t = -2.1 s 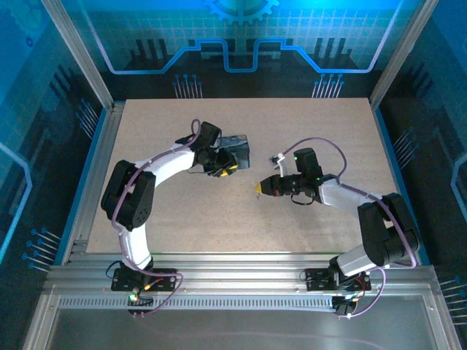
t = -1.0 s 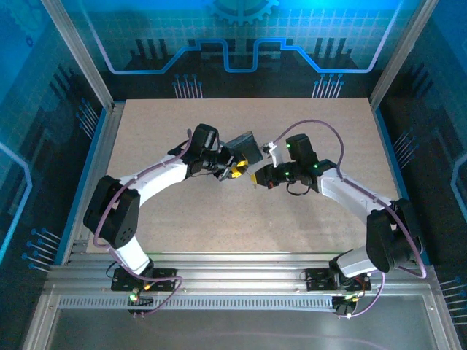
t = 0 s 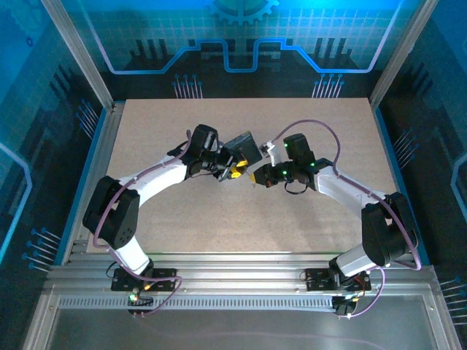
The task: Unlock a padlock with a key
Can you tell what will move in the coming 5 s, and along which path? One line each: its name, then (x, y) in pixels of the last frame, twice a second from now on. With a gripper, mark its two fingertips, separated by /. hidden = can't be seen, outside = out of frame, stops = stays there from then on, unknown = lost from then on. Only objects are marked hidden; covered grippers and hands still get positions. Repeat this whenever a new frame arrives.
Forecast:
blue painted tin box: (236, 156) (233, 158) (231, 157) (231, 159) (230, 158) (228, 159) (224, 161) (220, 163) stops
small black padlock: (240, 168) (239, 170) (237, 170) (237, 170) (235, 170) (234, 171) (230, 172) (227, 173) stops
silver keys on a ring: (252, 179) (250, 180) (248, 179) (248, 179) (245, 177) (241, 178) (238, 177) (235, 177) (234, 178) stops
robot's left gripper: (239, 165)/(242, 159) (237, 166)/(241, 161) (235, 166)/(239, 161) (235, 168)/(238, 162) (234, 167)/(237, 162) (231, 168)/(235, 163) (229, 169)/(233, 163) (223, 169)/(226, 163) stops
robot's right gripper: (253, 175)/(253, 175) (251, 176)/(251, 176) (249, 176)/(249, 176) (248, 174)/(248, 174) (246, 172)/(246, 172) (241, 171)/(241, 171) (237, 171)/(239, 171) (236, 167)/(241, 165) (236, 174)/(239, 174) (234, 175)/(234, 175) (239, 169)/(245, 167)

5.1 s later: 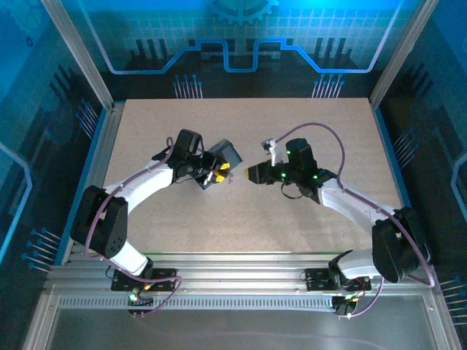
blue painted tin box: (217, 164) (217, 165) (217, 166) (217, 167) (217, 167) (217, 167) (218, 165) (220, 167) (222, 169) (223, 171) (226, 172)
robot's left gripper: (220, 170)/(223, 164) (221, 170)/(225, 164) (219, 173)/(223, 167) (219, 173)/(223, 167) (219, 172)/(223, 167) (219, 172)/(223, 167) (220, 169)/(224, 163) (223, 172)/(227, 167) (225, 174)/(229, 169) (224, 174)/(228, 169) (203, 160)/(210, 150)
robot's right gripper: (247, 168)/(254, 166) (248, 188)/(251, 183) (236, 178)/(238, 174) (233, 176)/(235, 171) (233, 174)/(235, 172) (234, 174)/(234, 173) (234, 172)/(234, 172) (250, 169)/(253, 168) (234, 174)/(240, 174) (231, 172)/(232, 172) (238, 170)/(240, 170)

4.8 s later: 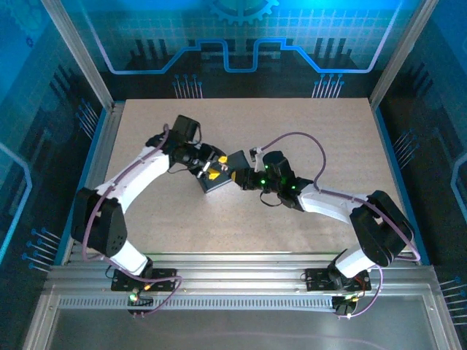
blue painted tin box: (224, 171) (229, 172) (235, 172) (240, 173) stops
small black padlock: (220, 167) (227, 166) (233, 166) (239, 166) stops
silver keys on a ring: (231, 174) (235, 173) (239, 172) (244, 171) (247, 174) (248, 177) (248, 179) (247, 180) stops
robot's left gripper: (213, 168)/(220, 158) (196, 151)/(205, 144) (201, 168)/(211, 163) (200, 153)/(211, 149) stops
robot's right gripper: (236, 172)/(237, 172) (241, 168)/(242, 168) (243, 163)/(245, 163) (244, 164)/(245, 164) (250, 167)/(255, 166) (251, 159)/(260, 155) (243, 165)/(253, 156) (246, 166)/(252, 161) (246, 166)/(253, 161) (243, 166)/(251, 159) (244, 165)/(249, 161)

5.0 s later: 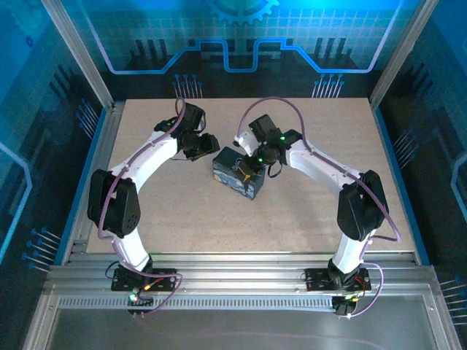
small black padlock: (242, 166) (243, 164) (243, 164) (243, 164) (243, 164) (240, 162) (237, 161) (239, 154) (275, 170) (282, 180) (282, 182)
silver keys on a ring: (246, 182) (246, 182) (246, 182) (246, 182) (246, 182) (245, 180) (243, 179) (246, 170) (278, 181) (286, 191) (287, 192)
robot's left gripper: (198, 150)/(209, 146) (198, 150)/(209, 147) (198, 148)/(210, 145) (197, 150)/(209, 146) (196, 149)/(209, 146) (197, 148)/(209, 145) (202, 151)/(213, 148) (198, 148)/(209, 145) (191, 142)/(202, 138) (183, 141)/(195, 137) (182, 141)/(194, 137)
robot's right gripper: (244, 165)/(249, 161) (245, 156)/(249, 155) (243, 160)/(253, 152) (246, 167)/(252, 156) (246, 164)/(249, 159) (242, 161)/(245, 159) (238, 162)/(241, 160) (242, 153)/(246, 152) (282, 165)/(288, 165) (280, 175)/(293, 176) (245, 172)/(263, 160)

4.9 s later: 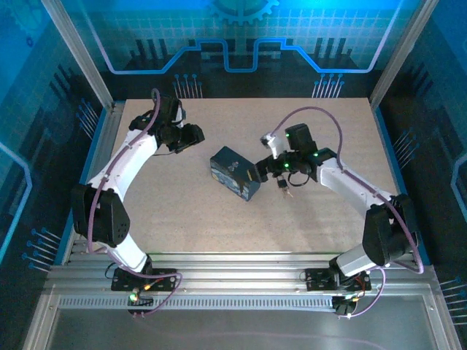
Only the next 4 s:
blue painted tin box: (236, 174) (236, 174) (233, 174) (231, 172) (229, 170) (228, 169) stops
robot's left gripper: (182, 141)/(194, 137) (182, 142)/(194, 137) (182, 144)/(194, 140) (184, 145)/(196, 141) (184, 145)/(196, 141) (177, 148)/(195, 142) (144, 159)/(170, 155) (141, 166)/(166, 164) (139, 164)/(164, 160)
robot's right gripper: (250, 169)/(267, 160) (238, 178)/(254, 163) (239, 176)/(251, 167) (240, 166)/(249, 175) (234, 171)/(253, 171) (238, 168)/(254, 168) (290, 158)/(315, 155) (309, 164)/(334, 165) (303, 163)/(327, 160)

